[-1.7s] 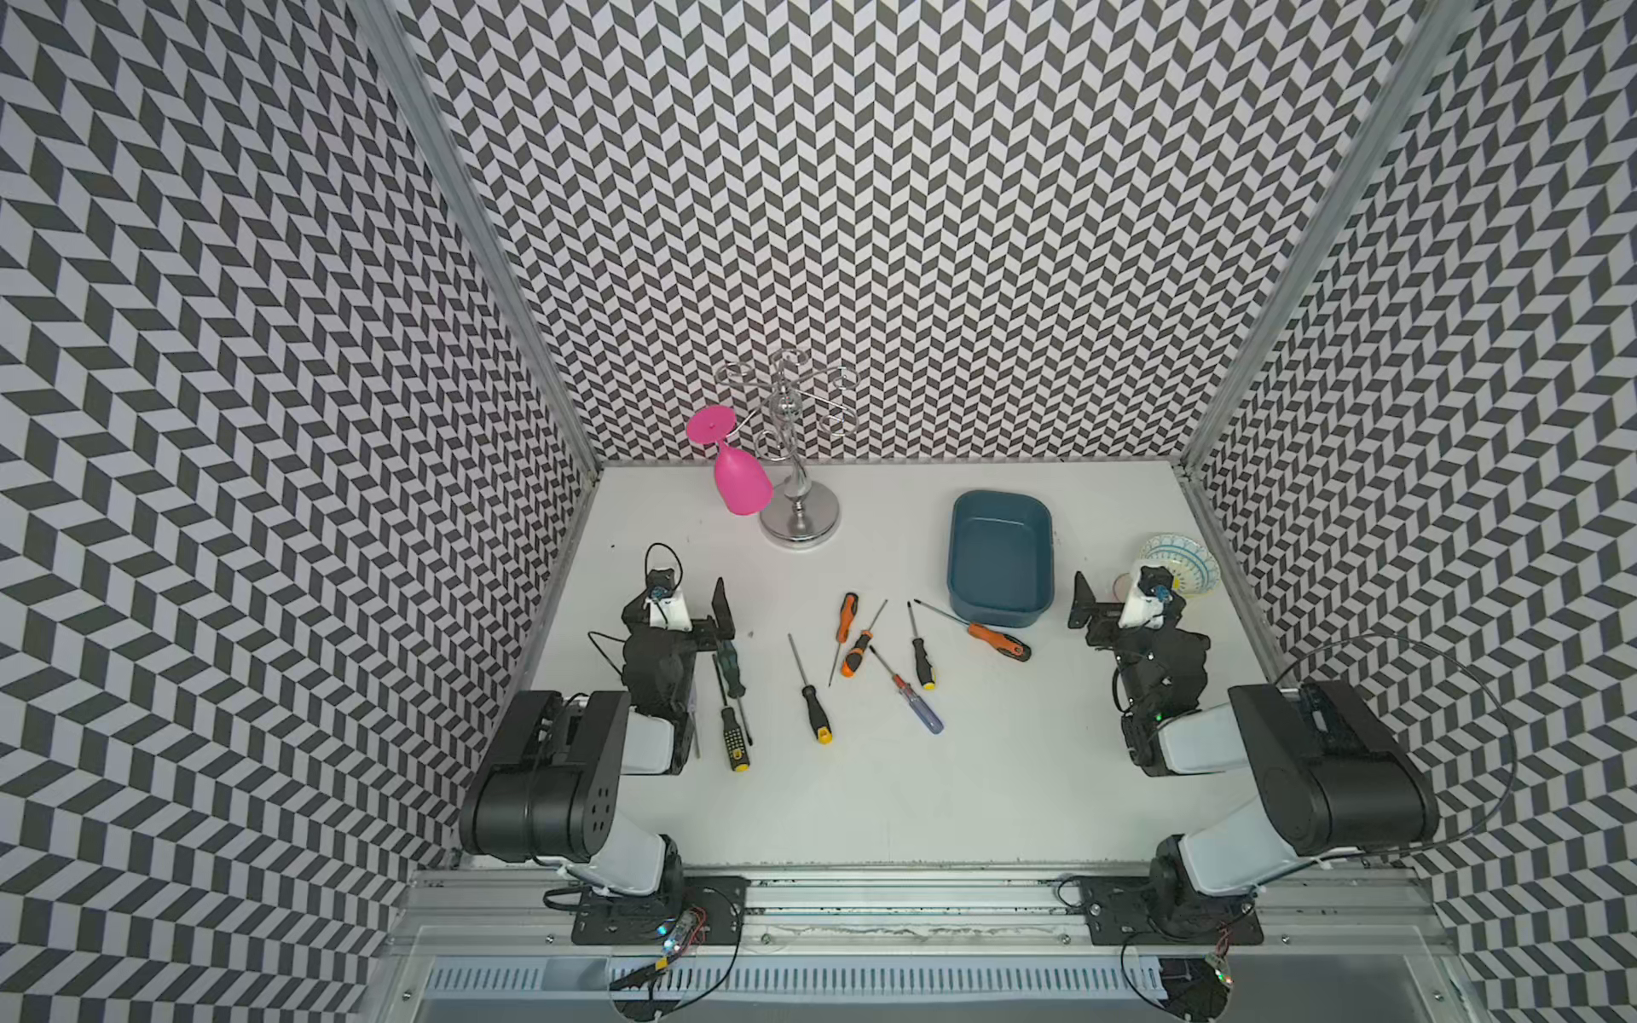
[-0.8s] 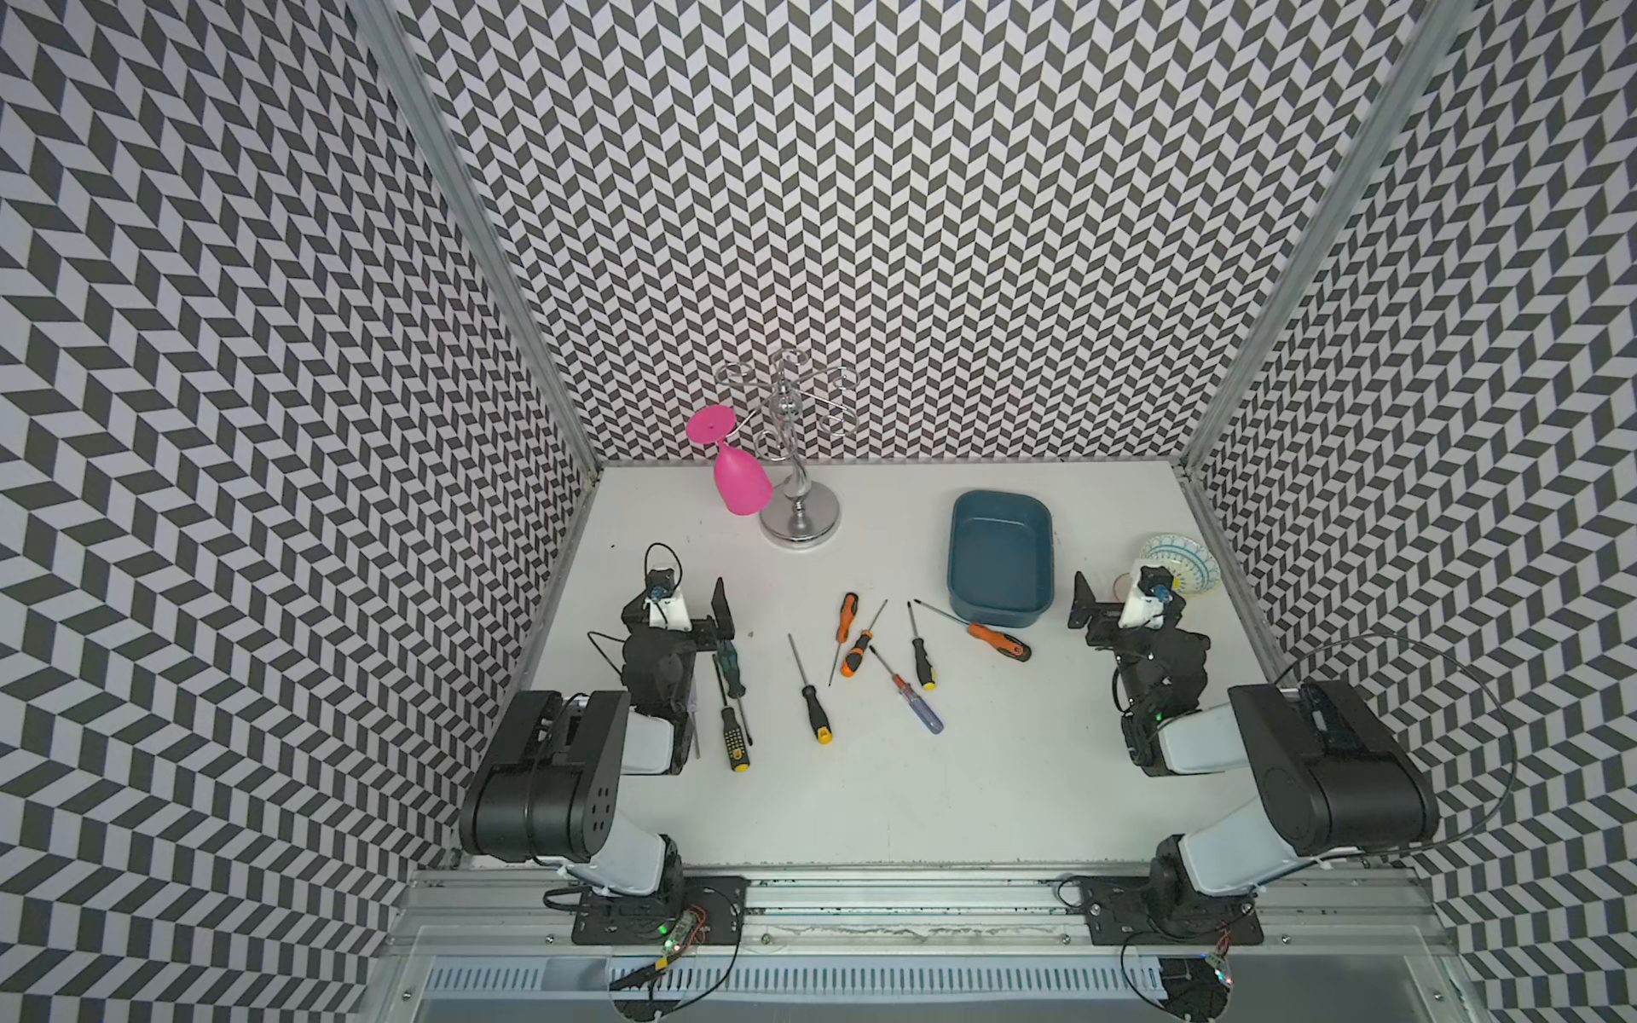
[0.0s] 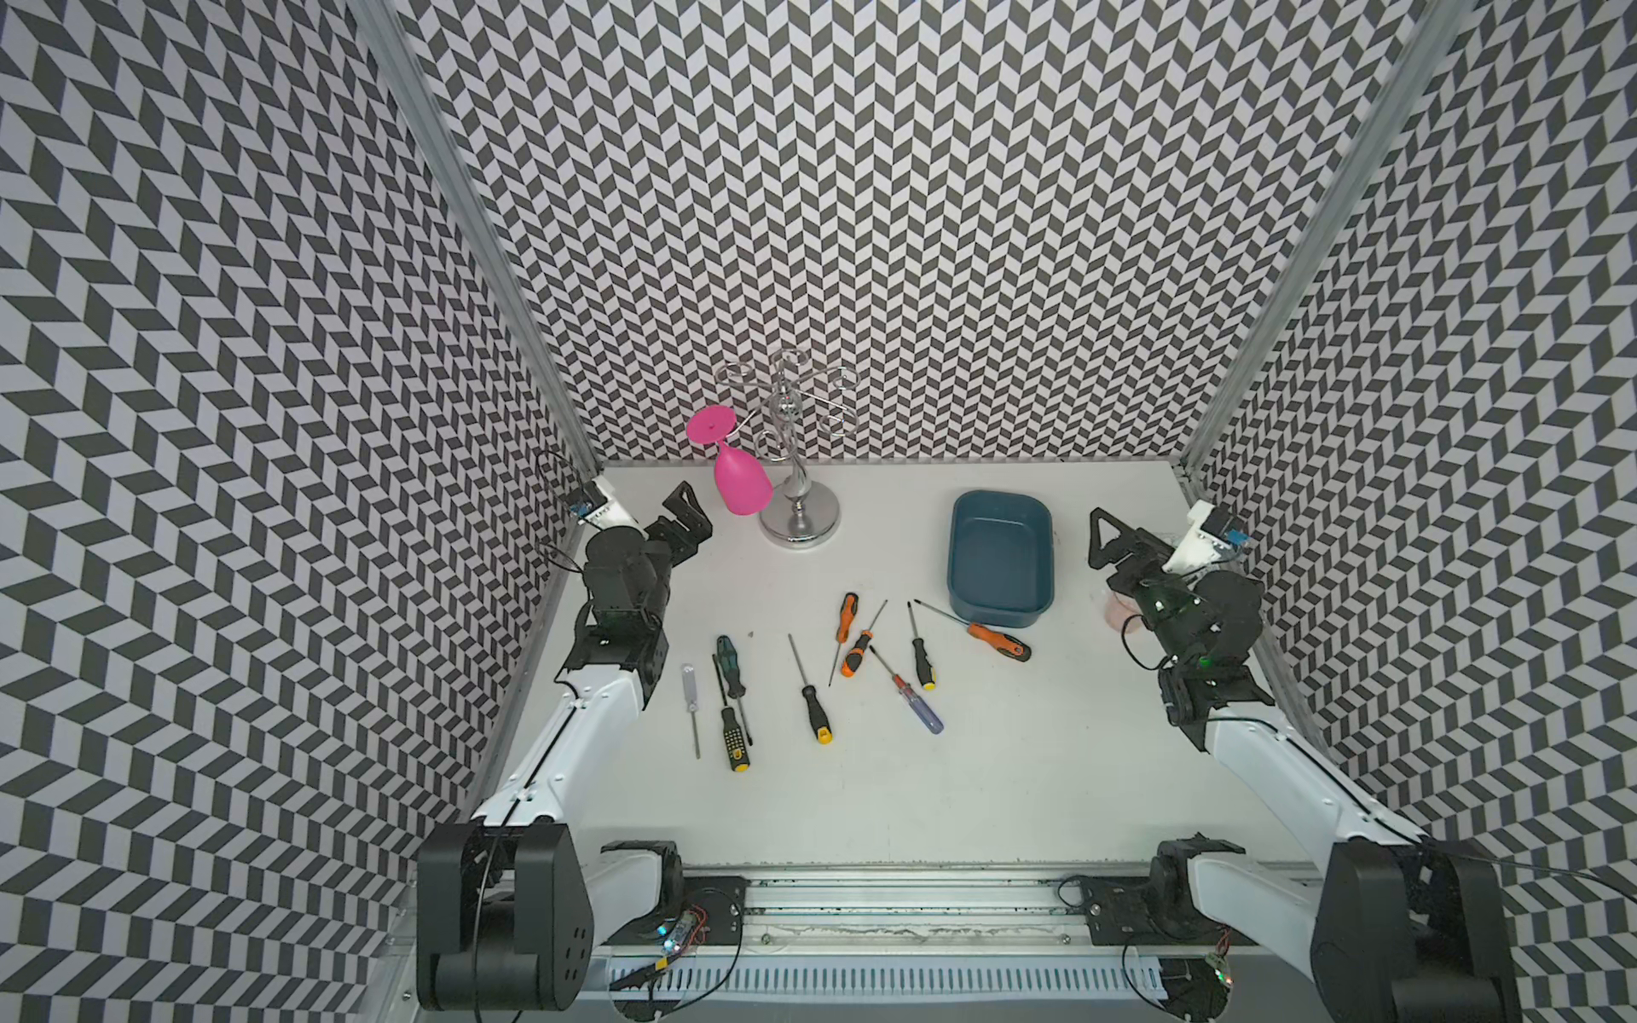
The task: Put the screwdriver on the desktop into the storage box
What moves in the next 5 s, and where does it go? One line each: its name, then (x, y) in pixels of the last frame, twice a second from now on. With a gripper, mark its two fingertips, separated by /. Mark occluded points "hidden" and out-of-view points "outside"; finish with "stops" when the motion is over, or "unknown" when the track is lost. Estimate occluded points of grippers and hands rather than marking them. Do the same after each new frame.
small black and yellow screwdriver: (921, 650) (921, 650) (921, 650) (920, 649) (916, 647) (913, 618) (948, 564) (974, 543) (967, 555) stops
robot's left gripper: (637, 518)/(689, 486) (733, 617)/(765, 600) (772, 674)/(809, 660) (770, 690)/(807, 675) (771, 691)/(807, 676) (771, 693)/(808, 677) (776, 695)/(814, 682) stops
robot's right gripper: (1093, 511)/(1132, 531) (980, 575)/(1009, 578) (915, 658)/(949, 653) (915, 665)/(939, 660) (914, 663)/(930, 659) (917, 652)/(932, 648) (950, 562)/(964, 562) (960, 564)/(973, 568) (950, 566)/(963, 571) (945, 563)/(964, 571) (961, 541)/(983, 548)

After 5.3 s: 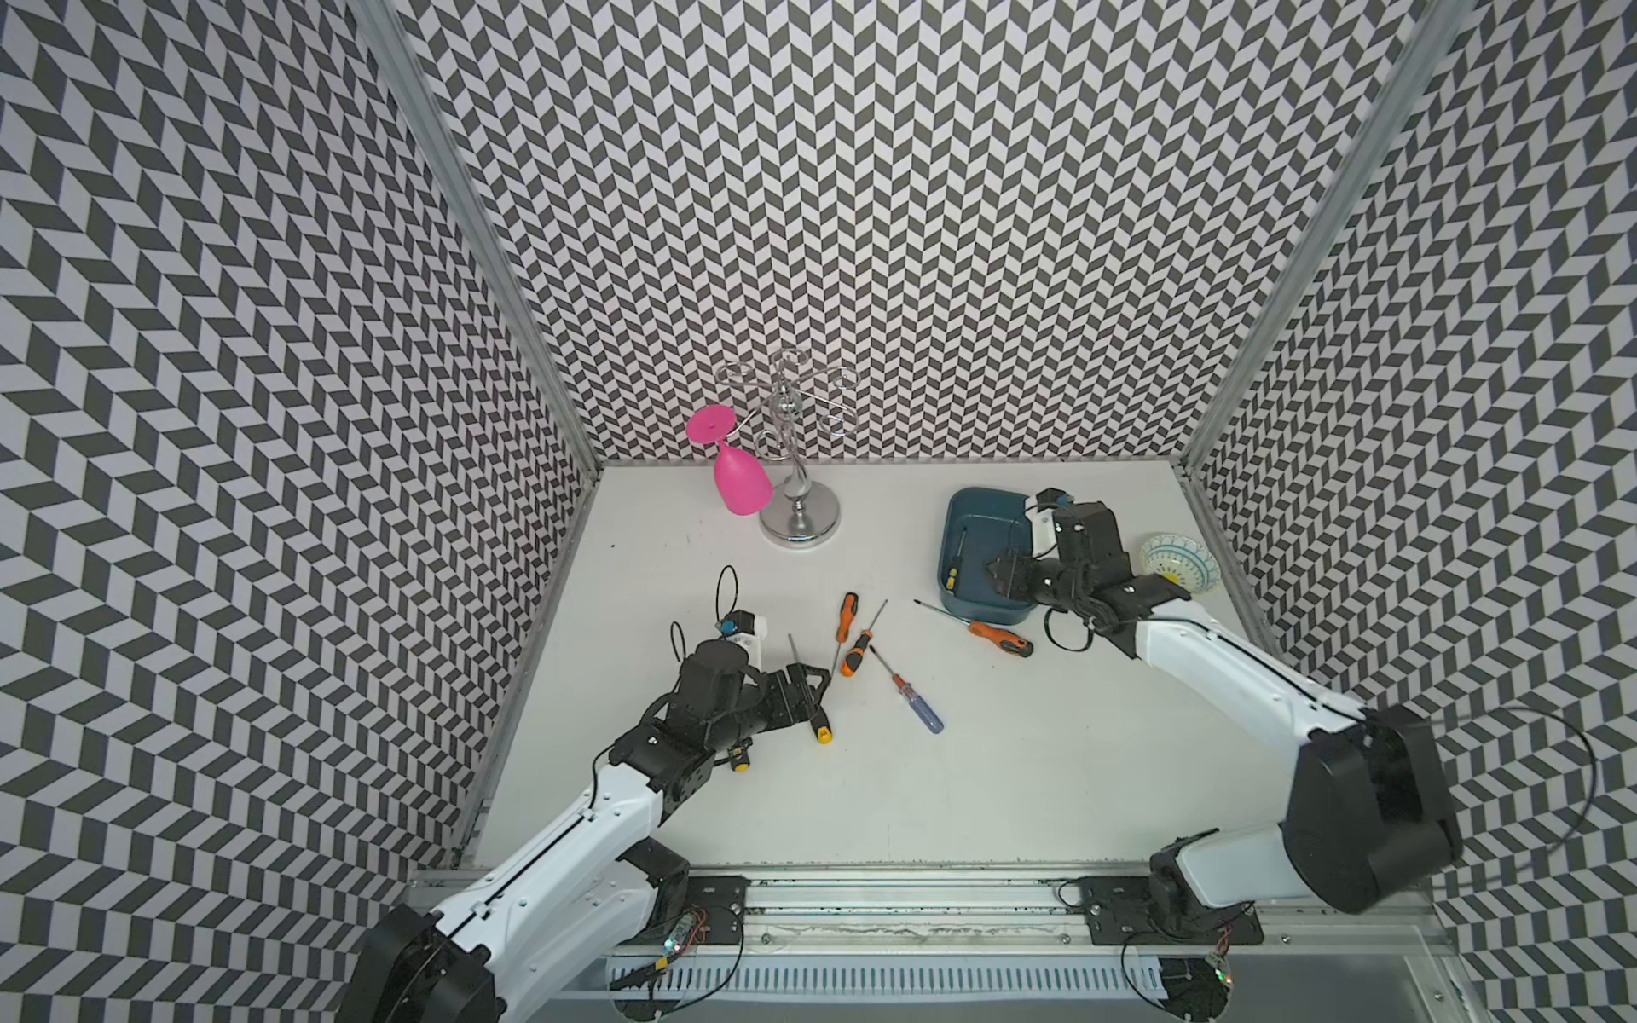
blue and red screwdriver: (908, 693) (908, 693) (908, 693) (908, 693) (908, 693) (910, 692) (919, 677) (941, 619) (977, 552) stops
robot's left gripper: (789, 687)/(829, 677) (800, 677)/(838, 671) (797, 686)/(832, 677) (791, 697)/(827, 686) (791, 698)/(827, 688) (791, 700)/(826, 690) (792, 702)/(828, 691) (828, 695)/(862, 691) (859, 701)/(895, 703) stops
robot's right gripper: (981, 565)/(1010, 569) (968, 634)/(994, 629) (929, 694)/(953, 683) (918, 719)/(942, 707) (907, 713)/(930, 701) (918, 717)/(932, 709) (924, 714)/(935, 708) (944, 657)/(956, 654) (976, 563)/(987, 564) (967, 554)/(978, 558) (968, 569)/(979, 574)

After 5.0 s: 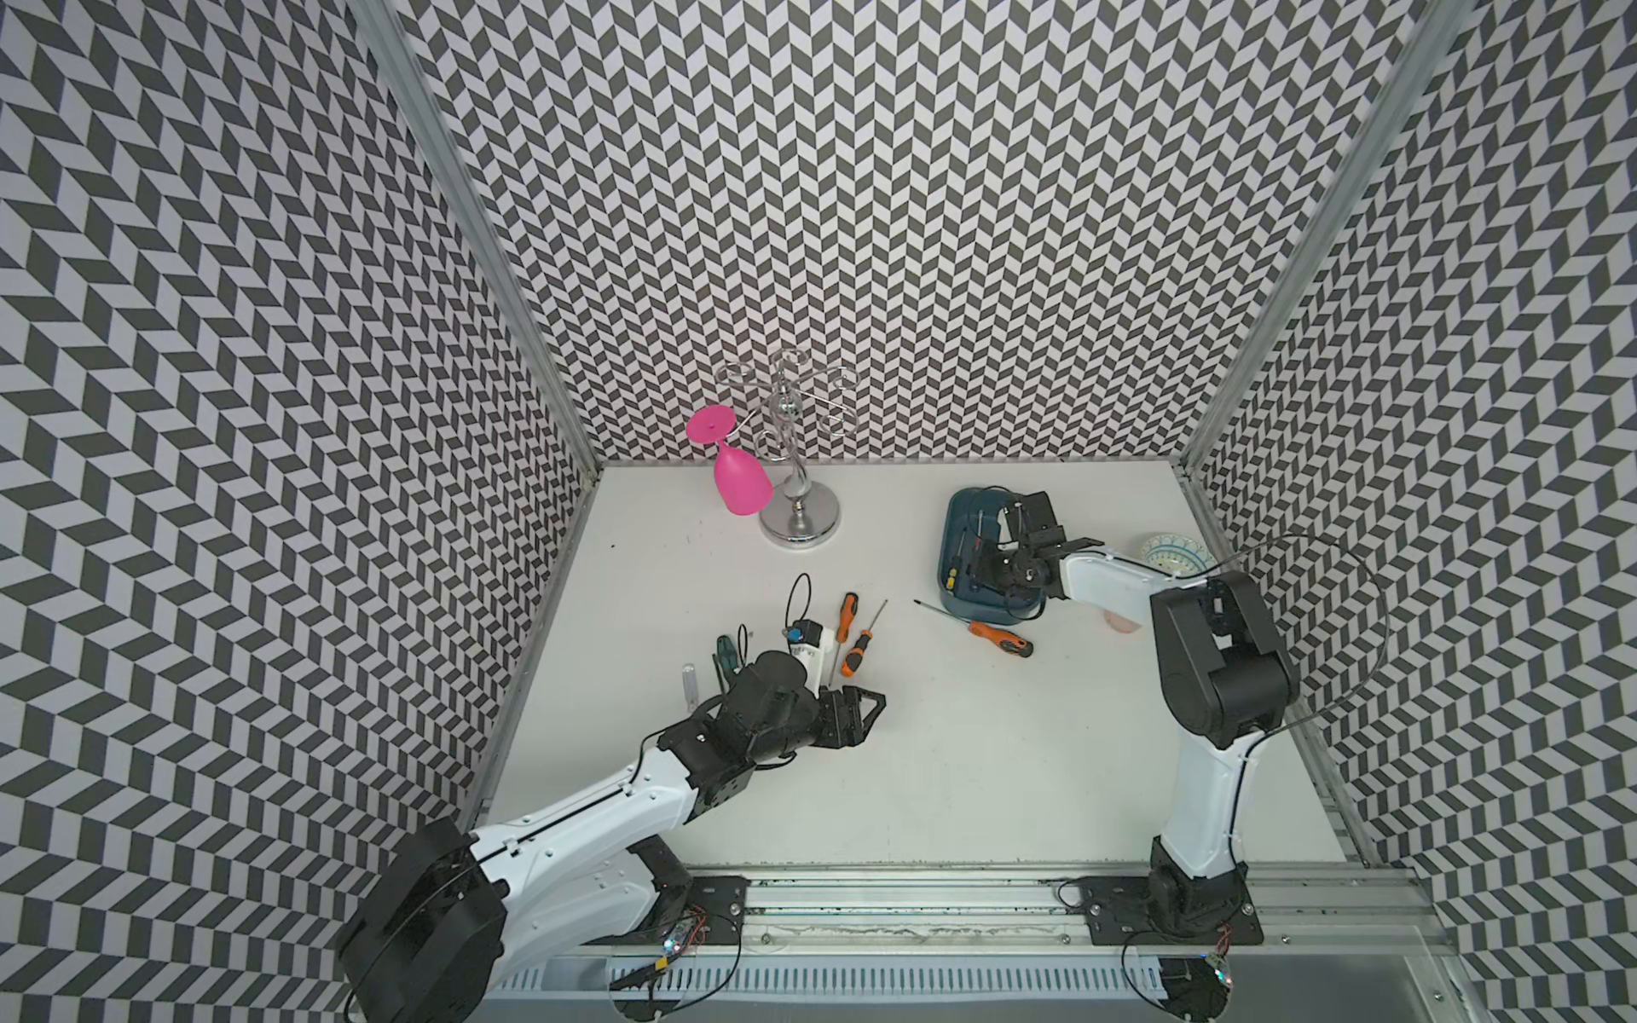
robot's right gripper: (968, 569)/(979, 574) (959, 567)/(976, 575) (958, 565)/(974, 573) (985, 555)/(1013, 564) (1013, 614)/(1047, 623) (1011, 629)/(1045, 635) (995, 643)/(1028, 645) (972, 651)/(1004, 648) (954, 642)/(983, 636) stops

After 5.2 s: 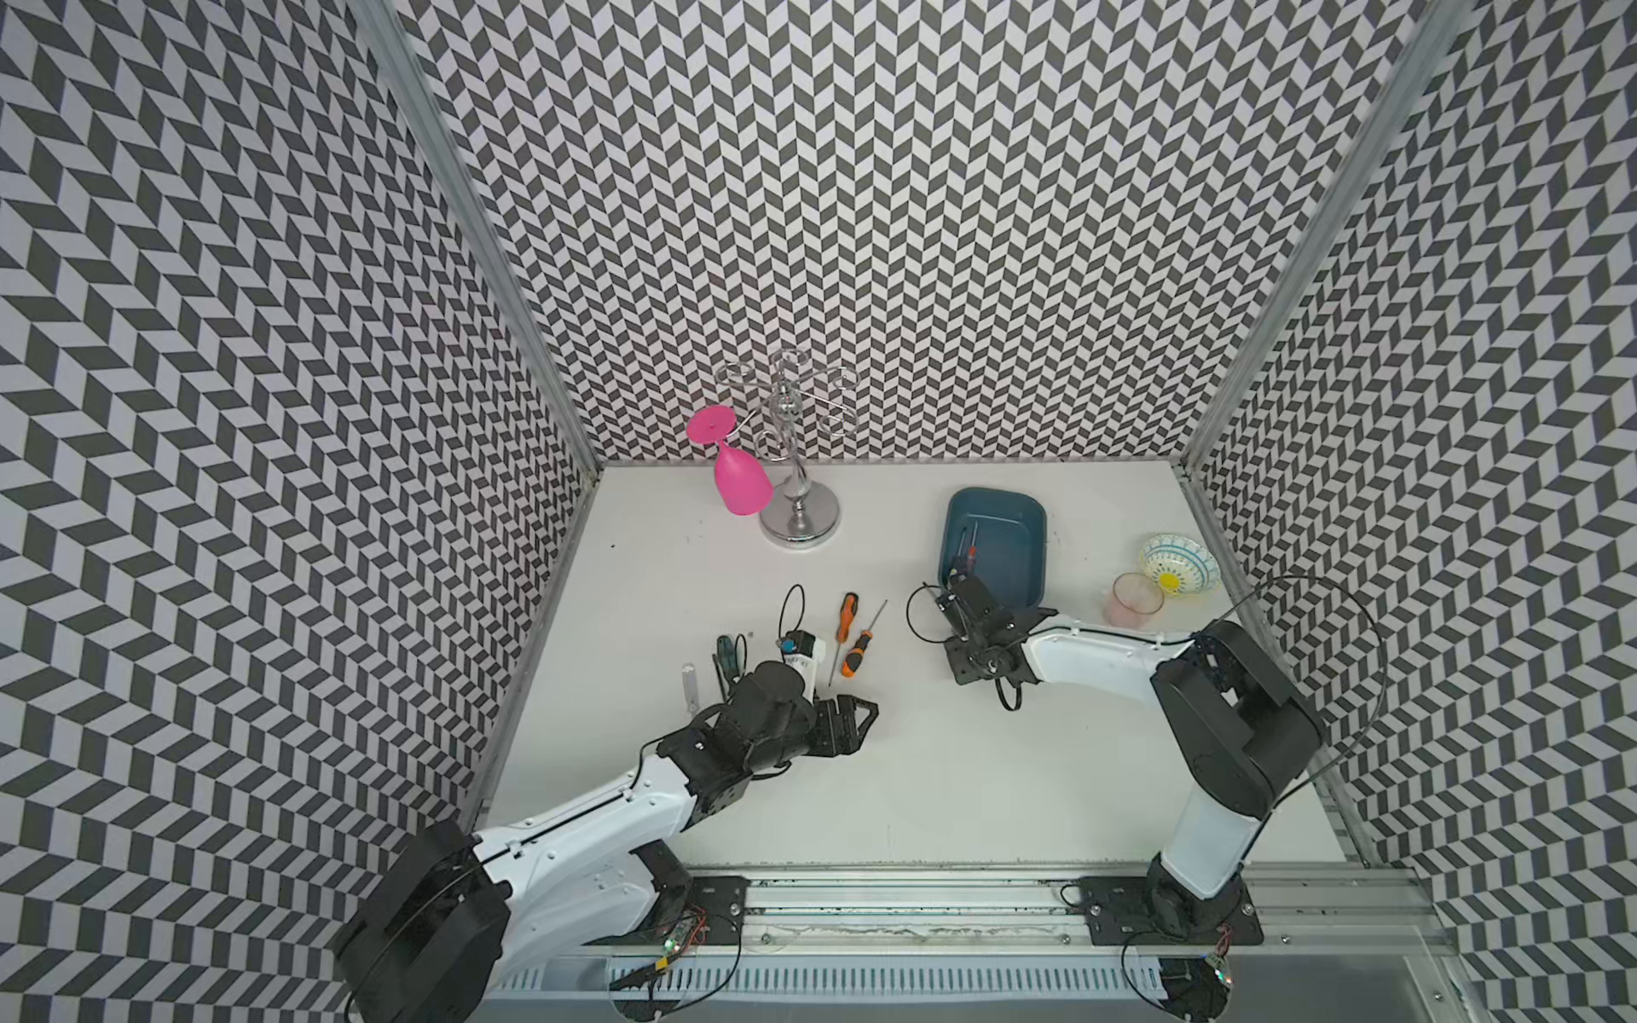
long orange and black screwdriver: (957, 632) (957, 644) (944, 645) (934, 650) (928, 603) (943, 557) (975, 539) (984, 545) (986, 552) stops
robot's right gripper: (961, 656)/(987, 648) (955, 669)/(975, 662) (944, 681)/(963, 673) (936, 679)/(955, 671) (923, 650)/(943, 643) (939, 574)/(959, 572) (968, 563)/(987, 566) stops

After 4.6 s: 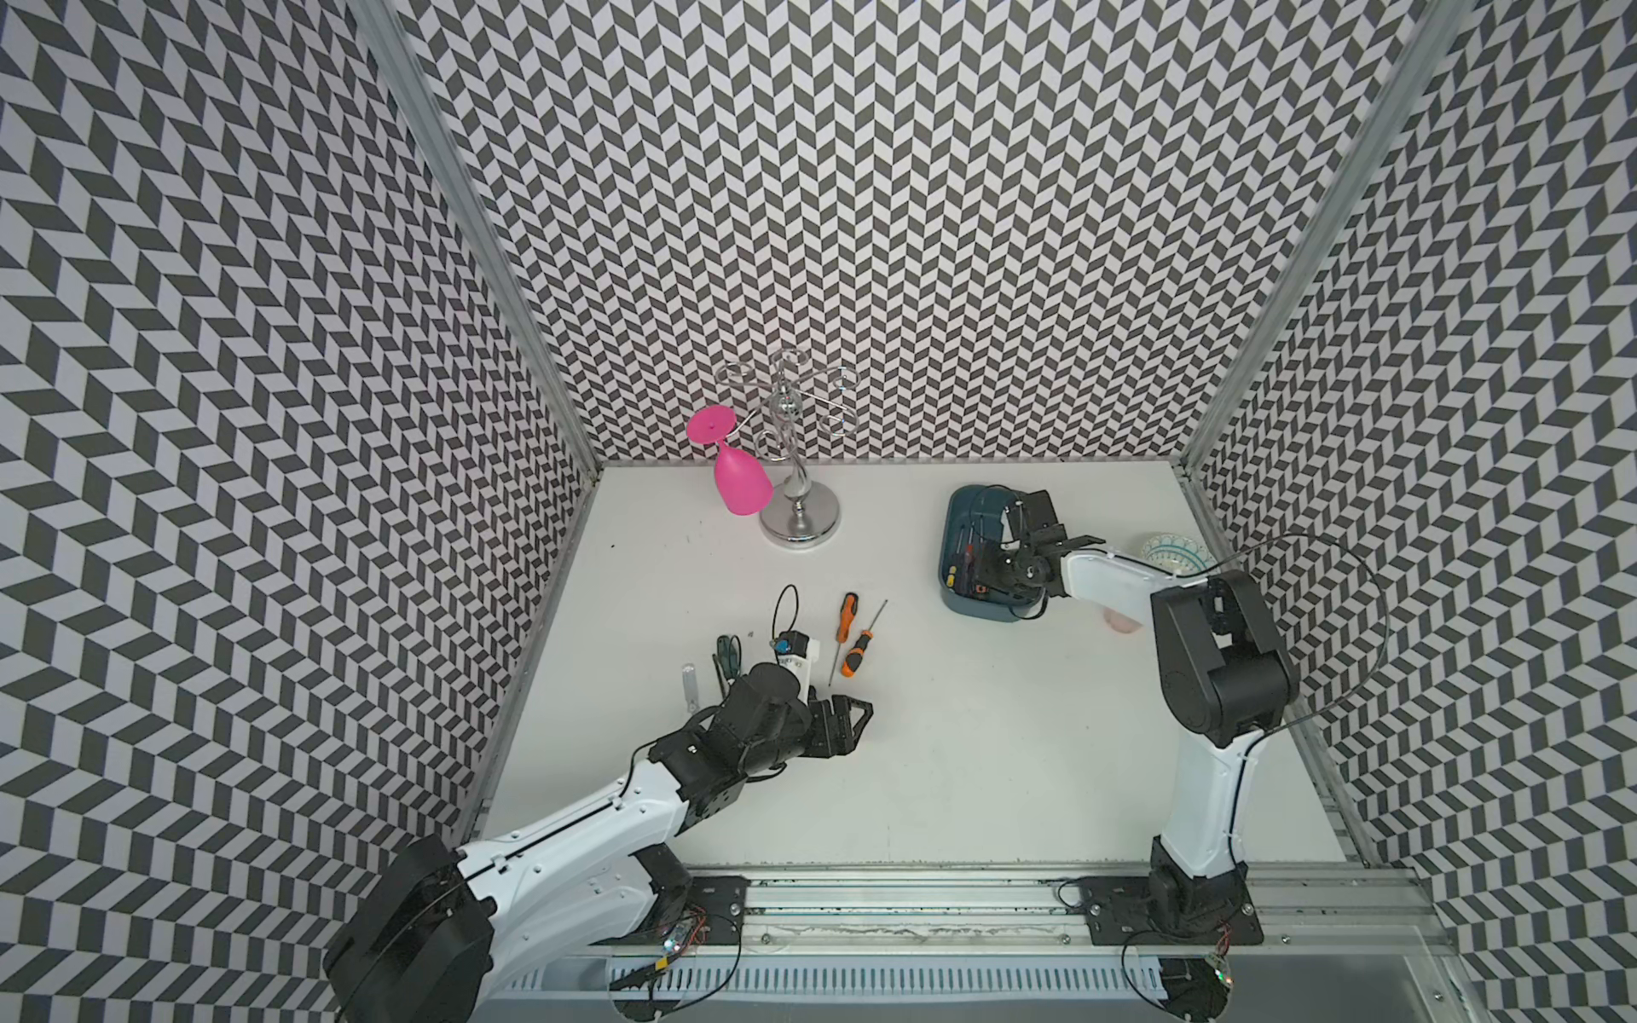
short orange and black screwdriver: (864, 642) (864, 642) (864, 642) hidden hidden hidden hidden (888, 627) (898, 633) (917, 640) (933, 636)
robot's left gripper: (831, 711)/(872, 711) (830, 713)/(871, 712) (837, 692)/(877, 689) (848, 660)/(882, 657) (843, 658)/(877, 657) (851, 666)/(878, 667) (869, 670)/(885, 672) (876, 663)/(892, 664) (885, 673)/(900, 676) (911, 677)/(924, 682) (923, 682)/(936, 688)
robot's right gripper: (970, 567)/(992, 576) (975, 555)/(996, 564) (976, 590)/(1000, 595) (986, 657)/(1009, 658) (987, 679)/(1010, 679) (985, 675)/(1008, 674) (985, 675)/(1008, 675) (969, 676)/(993, 673) (940, 673)/(953, 665) (918, 670)/(926, 659) (913, 666)/(919, 659)

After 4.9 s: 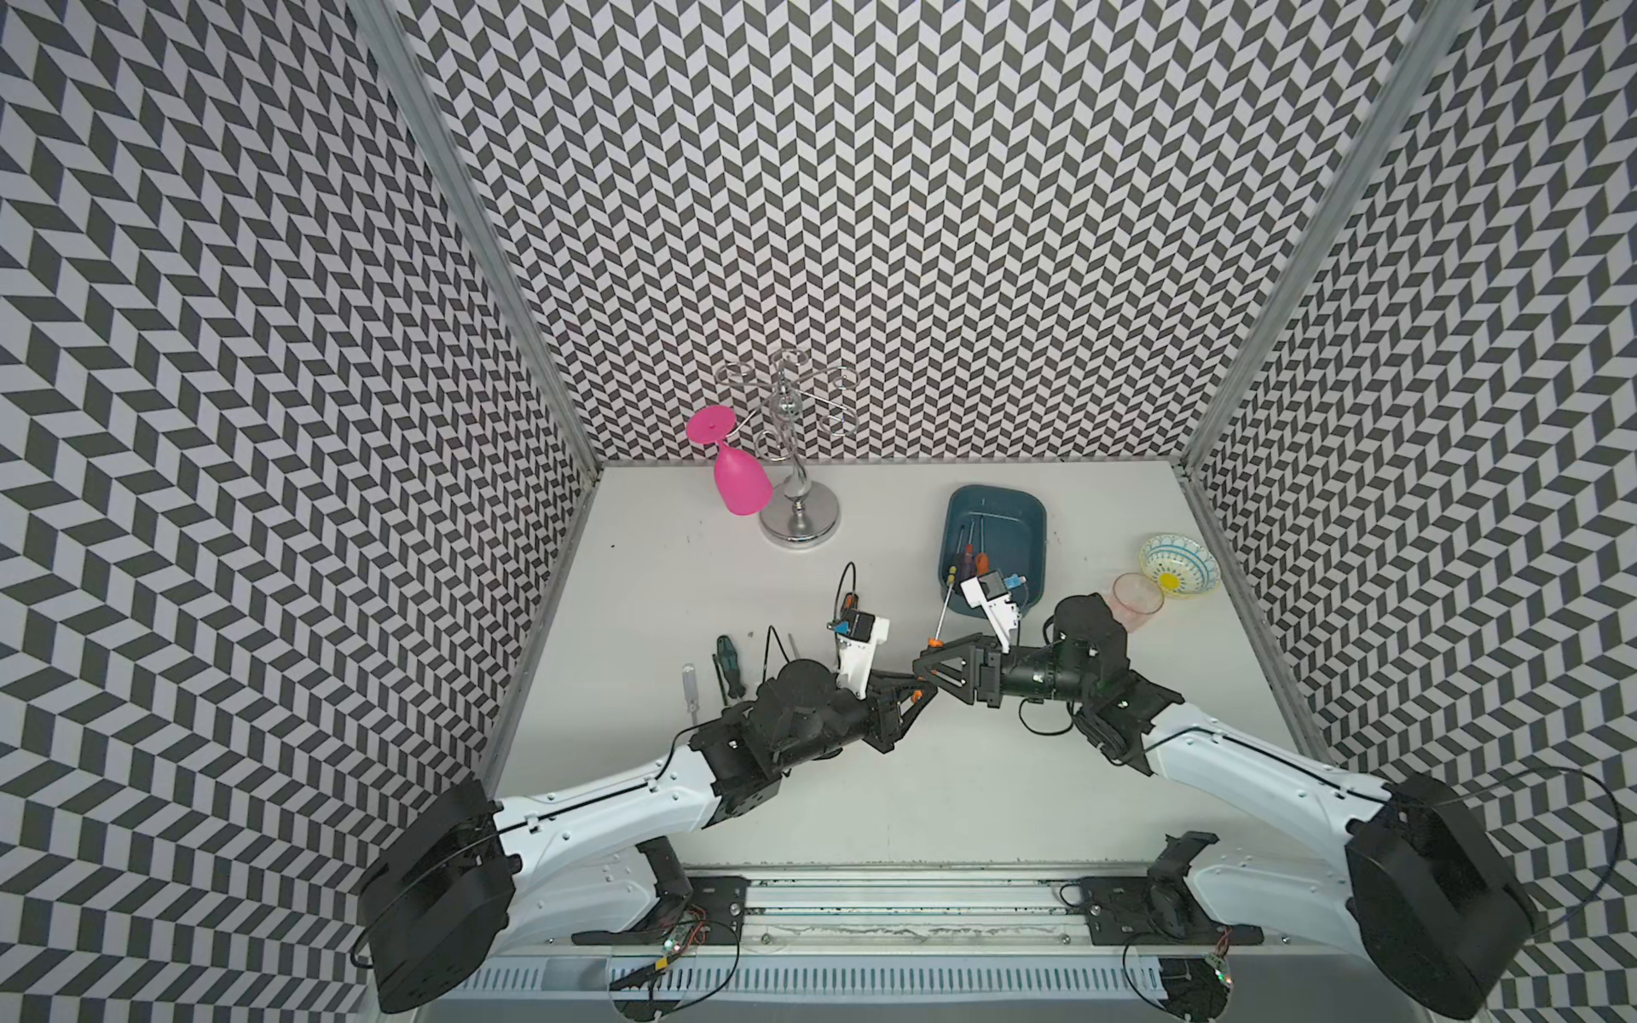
short orange and black screwdriver: (934, 644) (931, 600) (941, 558) (991, 532) (998, 546) (1002, 554) (1007, 565) stops
robot's left gripper: (923, 681)/(935, 687) (915, 679)/(934, 688) (867, 679)/(894, 686) (833, 695)/(861, 699) (830, 698)/(859, 701) (831, 699)/(859, 702) (832, 700)/(860, 703) (834, 701)/(862, 703) (825, 694)/(855, 693) (841, 658)/(873, 654) (837, 633)/(868, 628)
robot's right gripper: (913, 667)/(920, 659) (909, 648)/(913, 646) (927, 557)/(935, 558) (975, 531)/(985, 534) (992, 546)/(1003, 549) (1001, 548)/(1012, 551) (996, 565)/(1011, 569) (990, 568)/(1010, 573) (995, 547)/(1017, 553) (994, 599)/(1016, 602) (994, 640)/(1015, 641)

